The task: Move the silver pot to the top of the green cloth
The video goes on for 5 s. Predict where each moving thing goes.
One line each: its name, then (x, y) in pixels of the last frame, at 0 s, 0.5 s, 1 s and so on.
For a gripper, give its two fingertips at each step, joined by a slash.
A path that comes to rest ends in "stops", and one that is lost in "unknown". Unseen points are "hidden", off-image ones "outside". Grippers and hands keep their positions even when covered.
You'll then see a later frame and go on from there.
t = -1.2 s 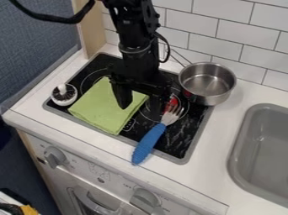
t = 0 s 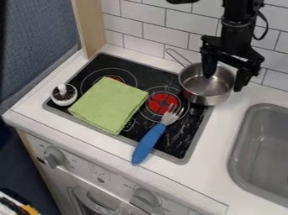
silver pot: (207, 83) (207, 83) (207, 83) (207, 84) (182, 75) (146, 69) (118, 79) (103, 89) (99, 94) stops
black robot gripper: (207, 77)/(237, 91) (213, 85)/(234, 95) (219, 93)/(232, 100) (224, 99)/(230, 104) (203, 87)/(209, 91) (169, 79)/(176, 83) (140, 91)/(147, 95) (123, 101)/(130, 105) (118, 105)/(125, 109) (116, 100)/(141, 108) (121, 90)/(151, 101)

